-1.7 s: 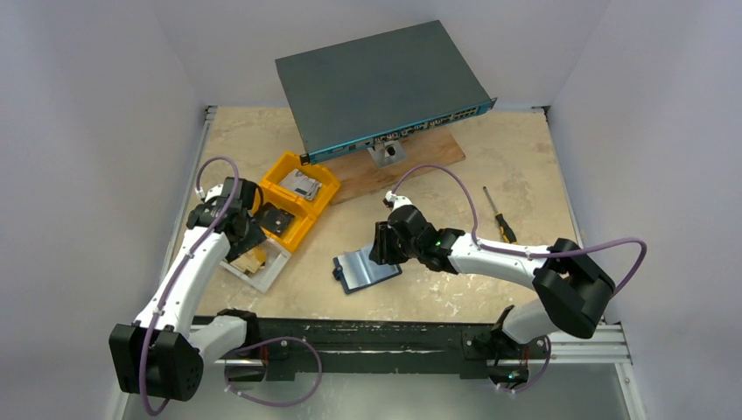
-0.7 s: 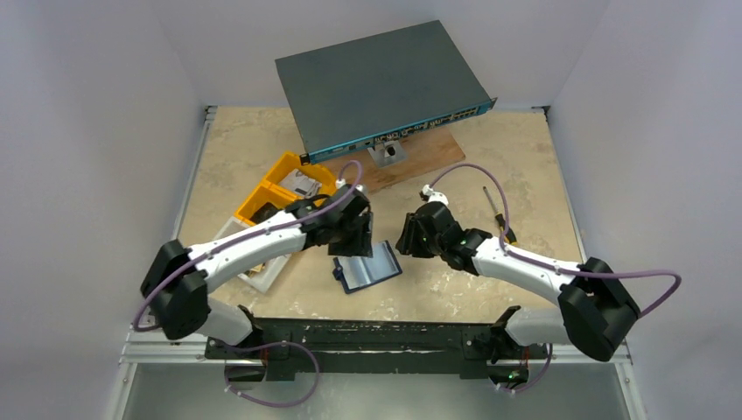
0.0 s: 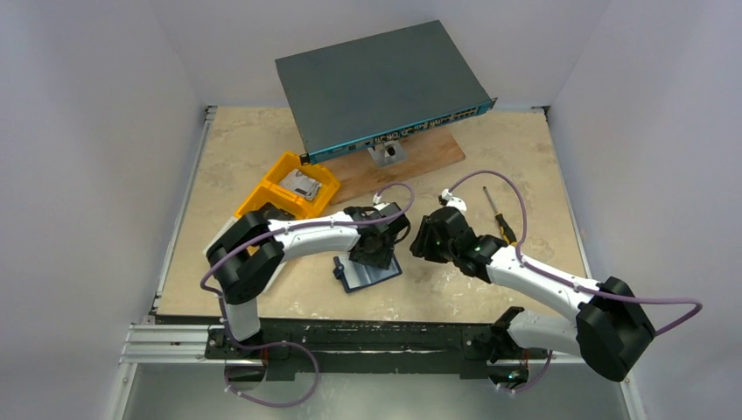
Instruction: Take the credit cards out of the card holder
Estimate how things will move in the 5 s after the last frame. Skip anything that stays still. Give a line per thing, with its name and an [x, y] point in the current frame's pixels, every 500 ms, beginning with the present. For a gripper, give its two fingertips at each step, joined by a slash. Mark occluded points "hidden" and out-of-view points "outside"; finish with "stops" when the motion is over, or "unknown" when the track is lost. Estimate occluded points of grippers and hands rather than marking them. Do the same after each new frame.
dark card holder with blue sleeves: [366, 268] [387, 270] [392, 273] [394, 276] [393, 275] [393, 275] [391, 276] stops
robot's left gripper: [365, 262]/[382, 267] [388, 264]/[390, 264] [390, 270]/[391, 270] [392, 272]/[392, 272] [379, 267]/[387, 268] [366, 274]/[368, 274] [361, 274]/[364, 274] [364, 269]/[366, 269] [369, 267]/[371, 267] [382, 262]/[386, 262] [386, 267]/[390, 267]
robot's right gripper: [412, 247]/[423, 249] [414, 249]/[425, 251] [404, 255]/[414, 257] [400, 260]/[410, 261] [396, 260]/[405, 262] [386, 265]/[397, 267] [369, 264]/[380, 265] [363, 259]/[377, 261] [373, 250]/[389, 254] [403, 262]/[411, 264] [410, 268]/[414, 269]

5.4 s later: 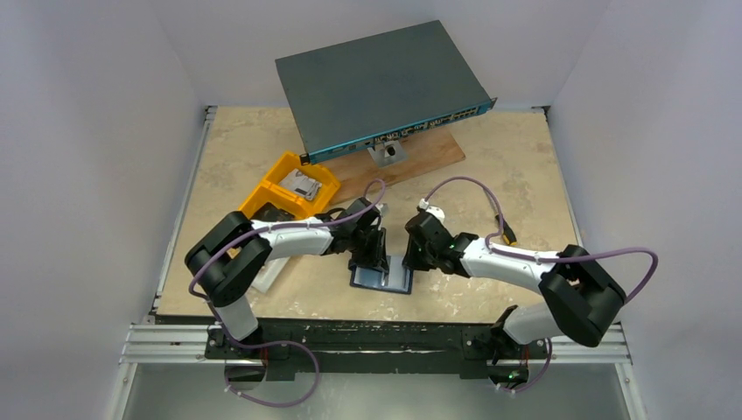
silver credit card: [395, 274] [396, 274] [398, 274] [394, 273] [393, 273] [392, 273] [389, 273] [376, 272] [365, 270] [348, 261] [318, 233]
robot's left gripper: [384, 270]/[388, 270] [381, 274]/[384, 274] [385, 275]/[385, 275] [380, 272]/[380, 272] [379, 274]/[381, 273] [382, 275]/[384, 274] [383, 273]/[383, 273] [366, 273]/[367, 273] [356, 271]/[356, 271] [343, 262]/[343, 262] [308, 238]/[308, 238]
robot's right gripper: [404, 262]/[406, 262] [401, 260]/[403, 260] [402, 260]/[403, 260] [406, 261]/[407, 261] [406, 261]/[407, 261] [406, 261]/[407, 261] [406, 261]/[407, 261] [406, 261]/[407, 261] [407, 260]/[412, 261] [387, 239]/[419, 242] [387, 232]/[418, 235]

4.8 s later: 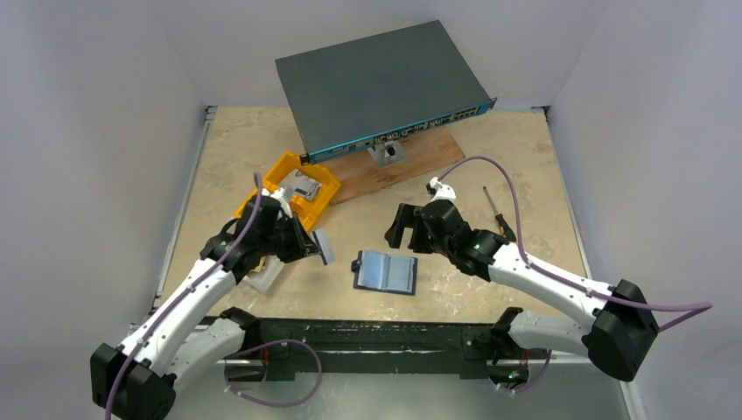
silver credit card: [323, 246] [307, 206] [294, 175] [298, 180] [300, 183] hidden [300, 183] stops
robot's left gripper: [320, 250]/[320, 250] [295, 205]/[296, 205] [290, 169]/[290, 169] [292, 173]/[292, 172] [282, 175]/[292, 164] [304, 209]/[319, 202] [353, 254]/[370, 256] [387, 270]/[402, 275] [388, 275]/[402, 281] [397, 274]/[399, 275] [400, 276]/[400, 276]
robot's right gripper: [387, 234]/[418, 237] [389, 230]/[420, 232] [392, 231]/[425, 231] [393, 230]/[426, 230] [392, 231]/[424, 232] [400, 229]/[432, 234] [412, 231]/[443, 240] [422, 240]/[452, 253] [425, 243]/[455, 257] [422, 249]/[452, 262] [413, 258]/[427, 263]

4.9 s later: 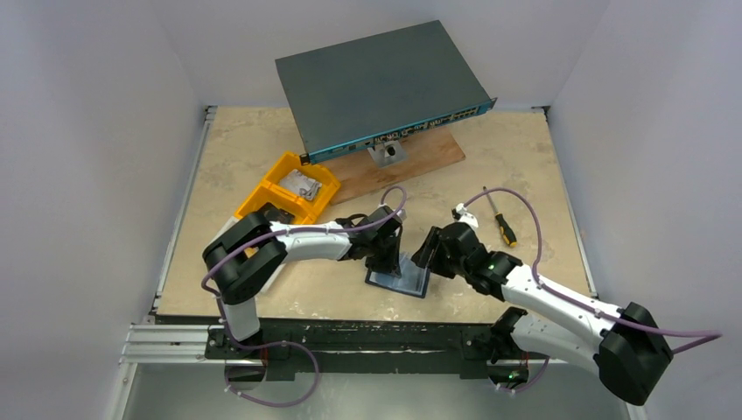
robot's left gripper: [399, 275]/[400, 275] [403, 278]/[403, 278] [403, 278]/[403, 278] [402, 279]/[404, 279] [388, 274]/[393, 274] [374, 280]/[374, 280] [374, 279]/[374, 279] [369, 275]/[369, 275] [383, 274]/[384, 274] [395, 269]/[397, 269] [399, 269]/[401, 269]
robot's right gripper: [413, 257]/[428, 262] [411, 267]/[423, 271] [407, 267]/[419, 272] [407, 268]/[416, 272] [402, 267]/[414, 272] [398, 267]/[409, 272] [382, 264]/[395, 269] [374, 262]/[390, 269] [376, 249]/[396, 258] [403, 255]/[420, 262] [411, 266]/[423, 270]

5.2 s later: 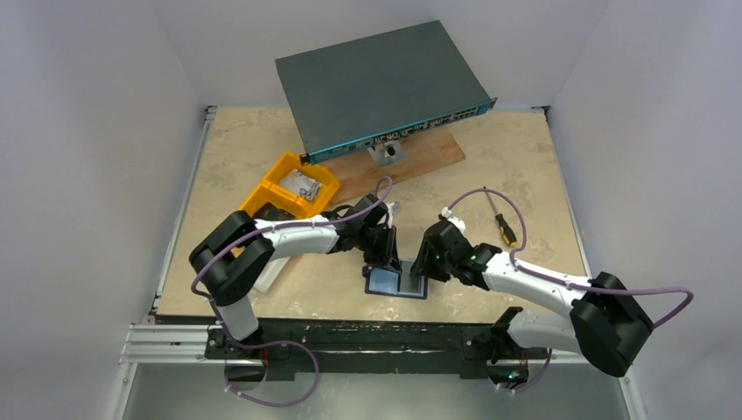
dark card holder with blue sleeves: [397, 277] [395, 278] [394, 278] [393, 278] [393, 278] [393, 278] [391, 278] [389, 278] [383, 278] stops
black credit card: [410, 278] [408, 277] [407, 277] [405, 277] [402, 277] [401, 277] [400, 277] [396, 277] [389, 277] stops
robot's left gripper: [399, 270]/[401, 270] [399, 274]/[401, 273] [395, 276]/[399, 275] [392, 277]/[396, 276] [386, 278]/[392, 277] [393, 280]/[396, 279] [393, 279]/[394, 279] [385, 276]/[386, 276] [379, 274]/[380, 274] stops
robot's right gripper: [413, 268]/[423, 271] [414, 269]/[419, 271] [415, 269]/[418, 270] [415, 269]/[417, 270] [414, 269]/[416, 270] [413, 269]/[415, 270] [412, 269]/[413, 269] [411, 269]/[413, 269] [412, 271]/[414, 271] [414, 273]/[417, 274] [393, 265]/[401, 266]

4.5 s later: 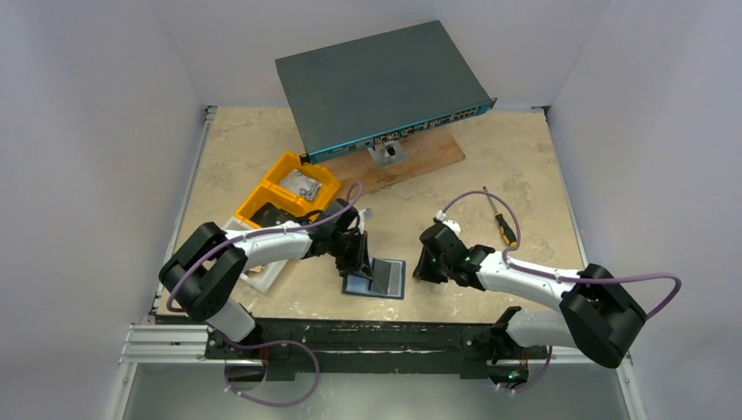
robot's right gripper: [414, 273]/[417, 274] [392, 266]/[399, 267] [392, 272]/[395, 273] stops

